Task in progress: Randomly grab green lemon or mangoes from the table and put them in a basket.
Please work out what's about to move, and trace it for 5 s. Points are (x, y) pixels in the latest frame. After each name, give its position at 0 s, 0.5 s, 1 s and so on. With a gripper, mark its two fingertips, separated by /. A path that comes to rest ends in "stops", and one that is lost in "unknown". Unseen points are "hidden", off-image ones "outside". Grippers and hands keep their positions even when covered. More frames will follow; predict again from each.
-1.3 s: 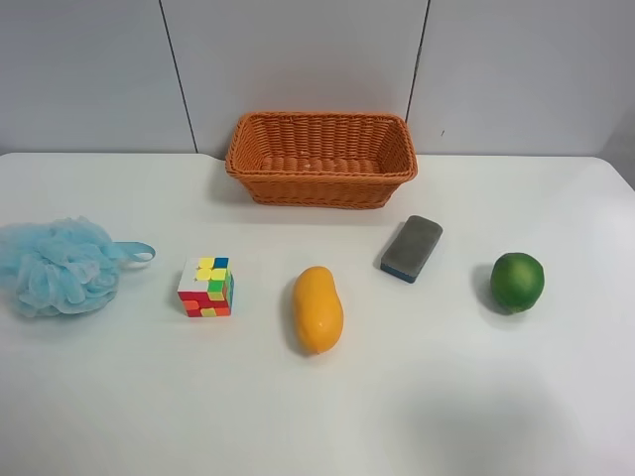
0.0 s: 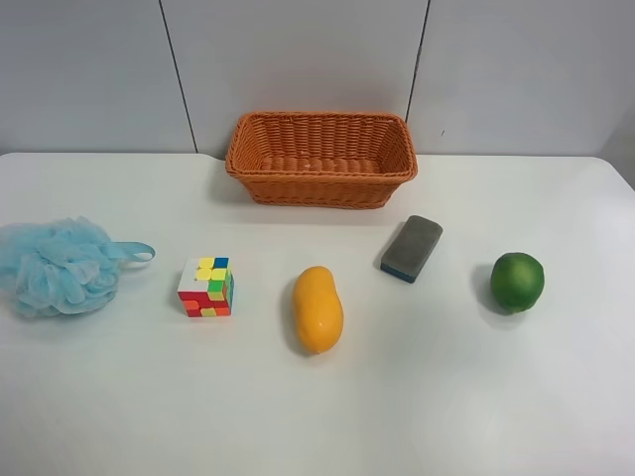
green lemon: (517, 283) (517, 283) (517, 283) (517, 282) (526, 265) (534, 249) (538, 206) (499, 106) (399, 96) (359, 147) (354, 159)
black robot gripper: outside outside (507, 260)/(588, 256) (490, 290)/(562, 281) (496, 275)/(563, 267) (502, 260)/(564, 253) (503, 220)/(564, 213) (462, 122)/(524, 112) (369, 108)/(419, 98) (335, 156)/(375, 148) (328, 165)/(378, 154)

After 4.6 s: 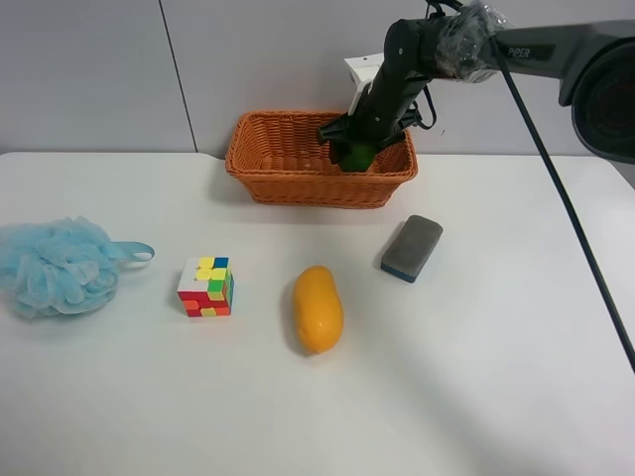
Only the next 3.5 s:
black robot gripper: (333, 164)/(372, 156) (326, 166)/(381, 153) (342, 115)/(407, 102) outside outside outside outside outside

